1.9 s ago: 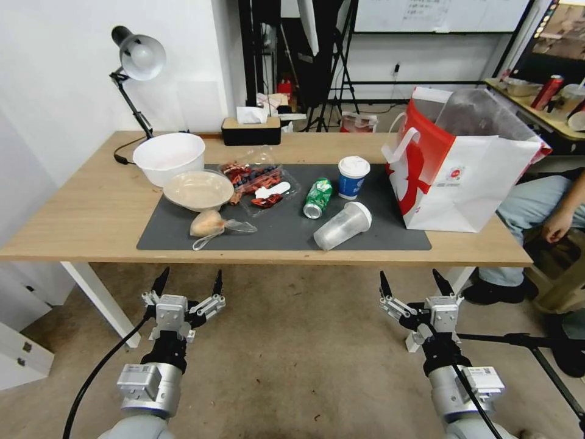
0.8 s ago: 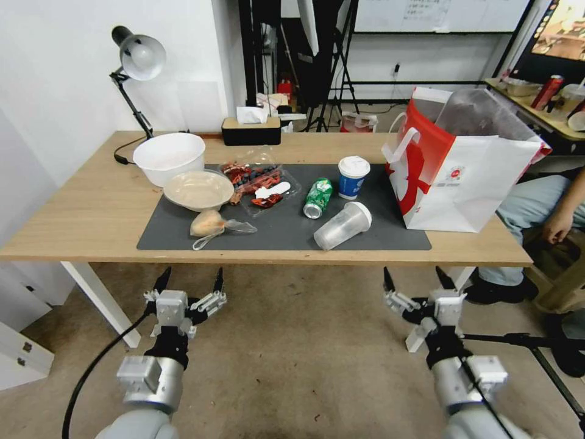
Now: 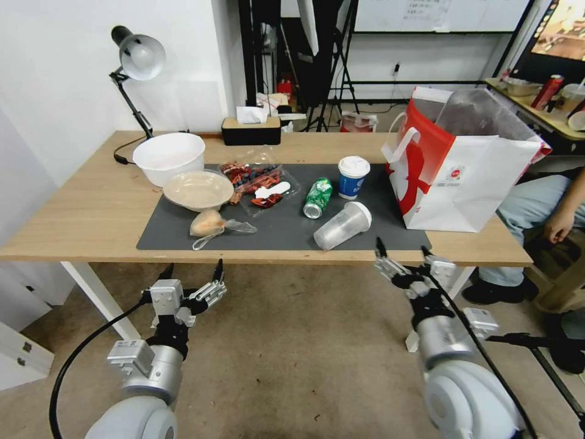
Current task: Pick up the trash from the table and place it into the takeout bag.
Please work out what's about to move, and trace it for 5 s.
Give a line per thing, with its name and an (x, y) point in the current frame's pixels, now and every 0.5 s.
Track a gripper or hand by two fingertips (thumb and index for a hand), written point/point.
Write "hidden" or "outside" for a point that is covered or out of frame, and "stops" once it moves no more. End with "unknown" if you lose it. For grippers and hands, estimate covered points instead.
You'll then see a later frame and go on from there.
clear plastic cup with white lid: (344, 226) (344, 226) (344, 226) (345, 225) (348, 223) (361, 211) (423, 144) (482, 88) (481, 93) (470, 108) hidden
bystander's hand: (546, 237)/(553, 243) (551, 237)/(559, 244) (567, 238)/(578, 247) outside outside outside outside outside outside outside outside
robot's left gripper: (175, 265)/(221, 261) (166, 268)/(213, 264) (164, 271)/(211, 267) (169, 272)/(215, 269) (168, 272)/(214, 268) (170, 272)/(216, 269) (176, 271)/(222, 268) (179, 270)/(225, 269) (183, 271)/(228, 270) stops
robot's right gripper: (423, 247)/(379, 239) (367, 241)/(332, 226) (359, 238)/(325, 222) (355, 240)/(326, 224) (347, 240)/(332, 232) (357, 230)/(347, 224) (406, 159)/(404, 157) (473, 92)/(472, 91) (468, 110)/(468, 109) (473, 117)/(462, 99) (482, 121)/(463, 87)

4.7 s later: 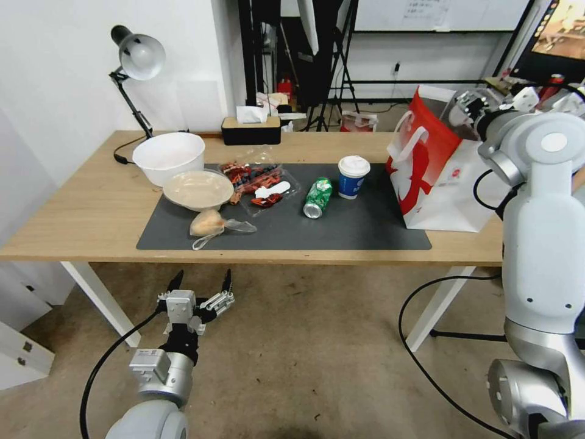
robot's left gripper: (185, 272)/(230, 271) (185, 272)/(230, 271) (184, 270)/(229, 270) (184, 269)/(229, 268) (181, 270)/(227, 269) (181, 271)/(227, 269) (179, 271)/(225, 269) (177, 272)/(223, 270) (171, 275)/(217, 273) stops
robot's right gripper: (478, 121)/(462, 95) (482, 111)/(465, 76) (463, 117)/(421, 104) (443, 203)/(390, 205) (422, 264)/(376, 263) (418, 264)/(373, 262) (406, 240)/(362, 237) (372, 214)/(334, 208) (335, 206)/(301, 200) (328, 207)/(299, 202) (324, 208)/(303, 205)

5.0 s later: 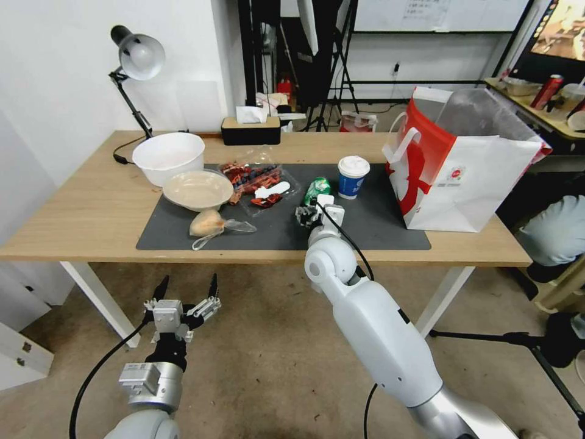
green soda can: (316, 198) (382, 165) (448, 132) (501, 105) hidden hidden hidden hidden hidden hidden hidden
robot's right gripper: (324, 208)/(303, 205) (330, 192)/(309, 187) (455, 90)/(430, 78) (514, 114)/(479, 92) (458, 105)/(423, 83) (400, 191)/(353, 199) (407, 255)/(362, 255) (404, 248)/(361, 247) (399, 216)/(359, 212) (378, 193)/(344, 188) (369, 189)/(336, 186)

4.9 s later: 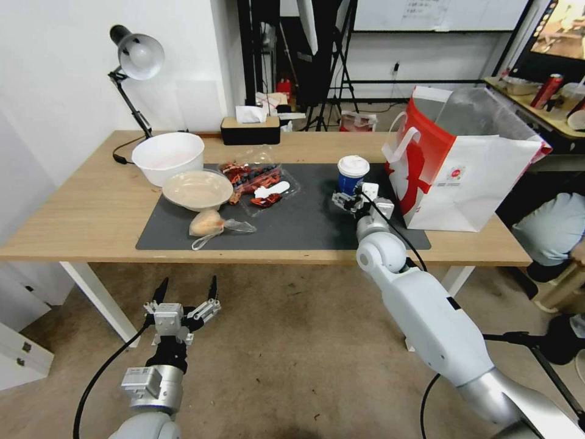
blue paper cup with white lid: (352, 177) (353, 169) (354, 161) (376, 147) (429, 124) (483, 101) hidden hidden hidden hidden hidden
robot's left gripper: (169, 279)/(215, 277) (169, 281)/(214, 279) (169, 281)/(215, 279) (168, 282)/(214, 280) (173, 282)/(219, 282) (178, 282)/(223, 283) stops
robot's right gripper: (370, 189)/(337, 185) (359, 188)/(335, 185) (350, 186)/(343, 185) (354, 145)/(354, 145) (458, 84)/(458, 84) (478, 102)/(477, 100) (480, 117)/(473, 92) (477, 99)/(464, 61) (425, 138)/(382, 133) (418, 226)/(372, 226) (420, 266)/(375, 264)

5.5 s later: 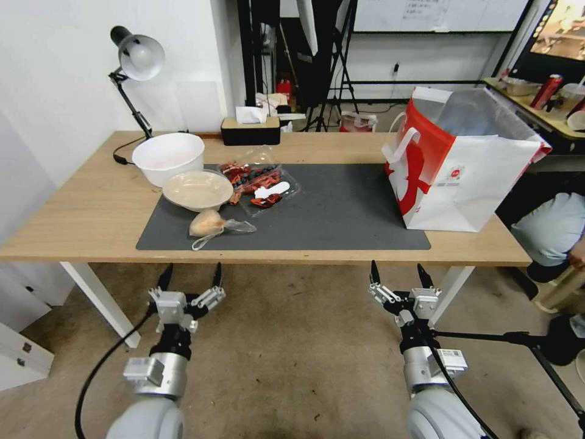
bun in clear plastic bag: (214, 226) (214, 226) (214, 226) (214, 226) (214, 226) (215, 225) (216, 224) (243, 200) (280, 183) (331, 154) (395, 117)
robot's left gripper: (174, 262)/(219, 262) (183, 236)/(225, 242) (194, 225)/(230, 231) (192, 222)/(225, 229) (193, 220)/(219, 227) (202, 225)/(210, 228) (208, 225)/(209, 226) (236, 200)/(237, 201) (276, 181)/(276, 181) (325, 149)/(325, 149) (392, 116)/(393, 117)

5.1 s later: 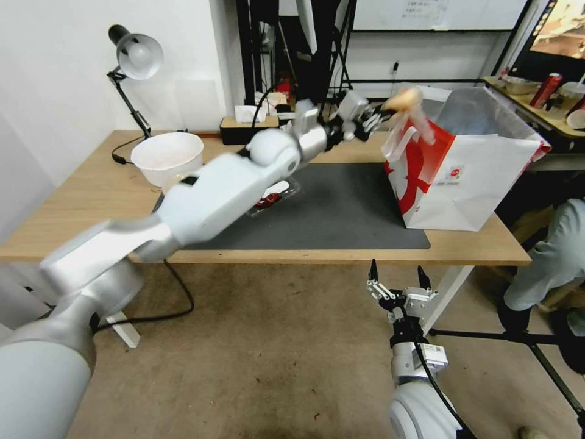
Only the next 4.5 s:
bun in clear plastic bag: (408, 109) (421, 110) (434, 110) hidden hidden hidden hidden hidden hidden hidden
robot's left gripper: (405, 100)/(406, 101) (470, 78)/(470, 79) (435, 78)/(443, 86) (433, 69)/(457, 94) (401, 70)/(434, 91) (331, 92)/(363, 104) (277, 117)/(308, 125) (237, 145)/(268, 151) (197, 169)/(232, 173) (167, 210)/(205, 213)
robot's right gripper: (418, 266)/(374, 260) (417, 265)/(374, 258) (417, 266)/(373, 259) (417, 266)/(373, 258) (418, 266)/(374, 258) (415, 266)/(372, 259) (410, 268)/(367, 261) (409, 269)/(366, 263) (407, 271)/(364, 265) (405, 271)/(362, 265)

